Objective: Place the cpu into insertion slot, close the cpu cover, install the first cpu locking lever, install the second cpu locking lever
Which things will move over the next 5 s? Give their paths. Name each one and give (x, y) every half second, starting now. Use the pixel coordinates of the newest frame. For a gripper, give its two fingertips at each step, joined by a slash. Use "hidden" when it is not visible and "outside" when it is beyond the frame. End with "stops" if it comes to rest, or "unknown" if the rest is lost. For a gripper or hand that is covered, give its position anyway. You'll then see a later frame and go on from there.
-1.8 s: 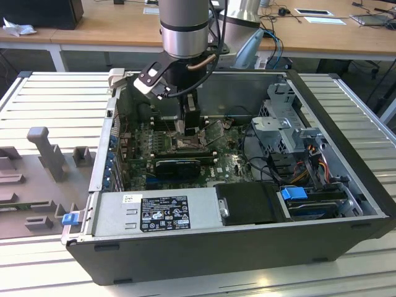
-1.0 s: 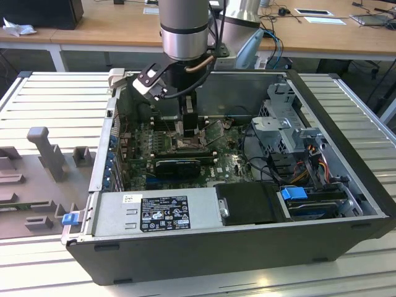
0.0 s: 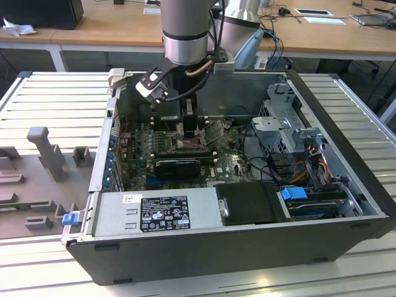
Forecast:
silver CPU chip: (188, 130) (188, 130) (189, 132) (188, 134) (187, 137) (187, 138) stops
gripper: (189, 138)/(188, 125) (190, 138)/(189, 126) (190, 139)/(189, 127) (190, 140)/(188, 128) (189, 145)/(188, 133) (189, 147)/(188, 135) (188, 147)/(187, 135) (188, 148)/(187, 136) (188, 148)/(187, 136) (188, 147)/(187, 133) (188, 143)/(188, 134)

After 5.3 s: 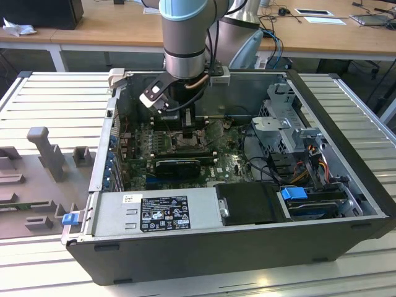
gripper: (188, 140)/(188, 136) (188, 137)/(188, 137) (188, 137)/(188, 136) (188, 136)/(188, 136) (191, 136)/(191, 136) (191, 136)/(191, 136) (191, 135)/(191, 135) (191, 135)/(191, 135) (191, 133)/(191, 133) (191, 131)/(191, 130) (193, 130)/(193, 130)

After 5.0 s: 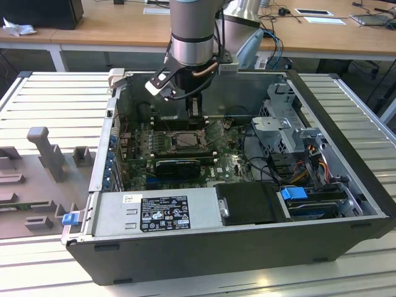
gripper: (193, 130)/(193, 130) (194, 128)/(194, 128) (194, 128)/(194, 128) (196, 127)/(196, 127) (199, 125)/(199, 125) (203, 124)/(203, 124) (206, 123)/(206, 123) (211, 123)/(211, 123) (216, 124)/(216, 124) (222, 125)/(222, 125) (226, 126)/(226, 126)

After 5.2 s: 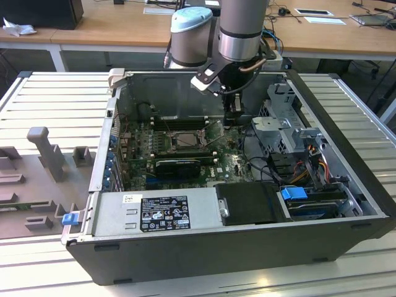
metal CPU socket cover: (212, 132) (212, 132) (212, 132) (211, 131) (211, 131) (210, 130) (208, 130) (207, 129) stops
gripper: (228, 126)/(228, 126) (231, 128)/(231, 127) (229, 129)/(229, 129) (226, 129)/(226, 129) (225, 130)/(225, 129) (223, 130)/(223, 129) (221, 130)/(221, 129) (219, 130)/(219, 129) (218, 130)/(218, 129) stops

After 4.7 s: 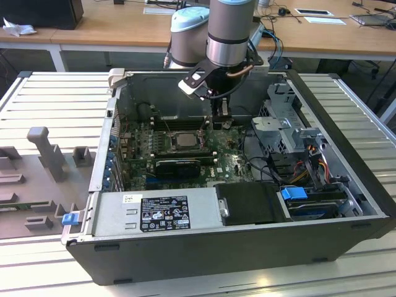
metal CPU socket cover: (205, 129) (204, 129) (204, 128) (203, 128) (203, 128) (202, 128) (202, 128) (201, 128) (200, 128) (193, 134) (187, 139)
gripper: (216, 130)/(216, 130) (215, 130)/(215, 130) (214, 130)/(214, 130) (213, 130)/(213, 130) (212, 130)/(212, 130) (211, 130)/(211, 130) (210, 130)/(210, 130) (210, 130)/(210, 130) stops

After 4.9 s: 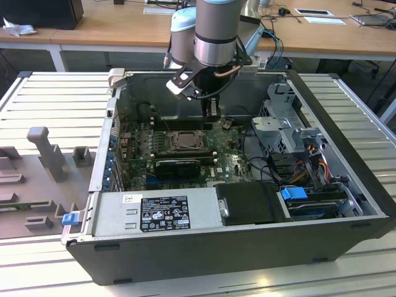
gripper: (207, 130)/(207, 130) (204, 130)/(204, 130) (199, 134)/(199, 133) (189, 134)/(189, 134) (187, 134)/(187, 134) (186, 132)/(186, 132) (187, 124)/(187, 124) (187, 115)/(187, 115) stops

